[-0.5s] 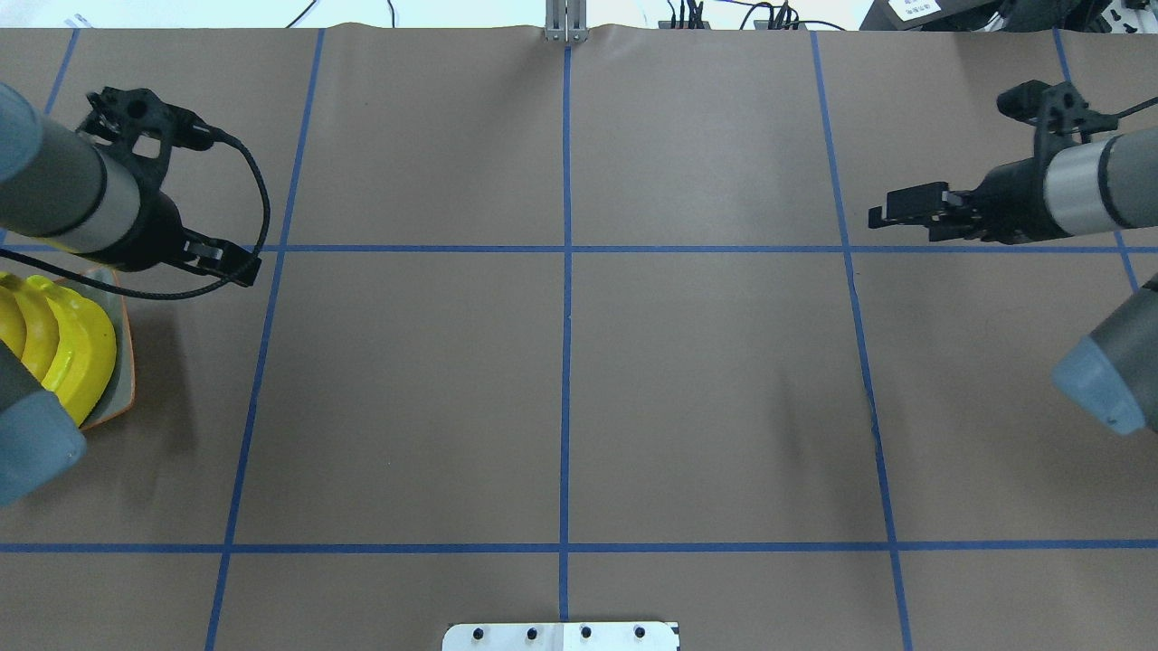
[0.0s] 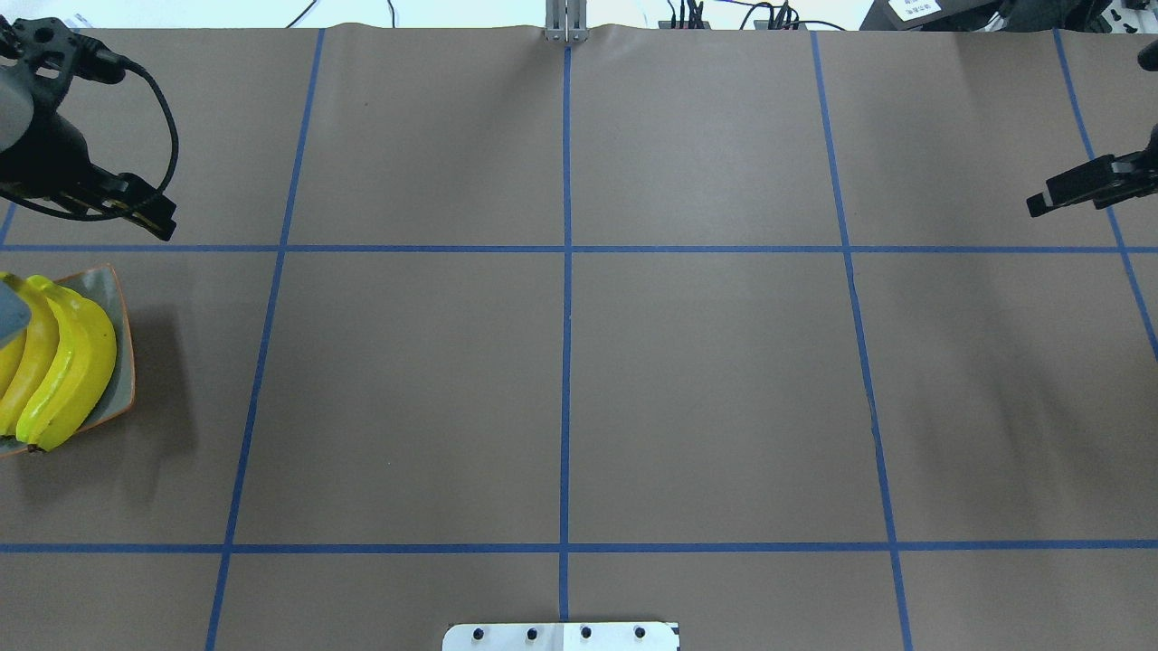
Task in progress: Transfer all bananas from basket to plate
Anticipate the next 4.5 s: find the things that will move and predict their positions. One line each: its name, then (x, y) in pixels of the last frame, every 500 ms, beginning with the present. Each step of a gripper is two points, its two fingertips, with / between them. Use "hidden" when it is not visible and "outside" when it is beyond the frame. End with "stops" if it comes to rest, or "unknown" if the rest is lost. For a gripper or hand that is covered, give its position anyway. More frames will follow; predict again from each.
robot's left gripper: (90, 209)/(169, 232) (52, 211)/(128, 228) outside/(68, 247) outside/(13, 244) outside outside stops
robot's right gripper: (1027, 211)/(1086, 204) (1107, 221)/outside (1124, 230)/outside (1130, 226)/outside (1145, 226)/outside (1151, 226)/outside stops

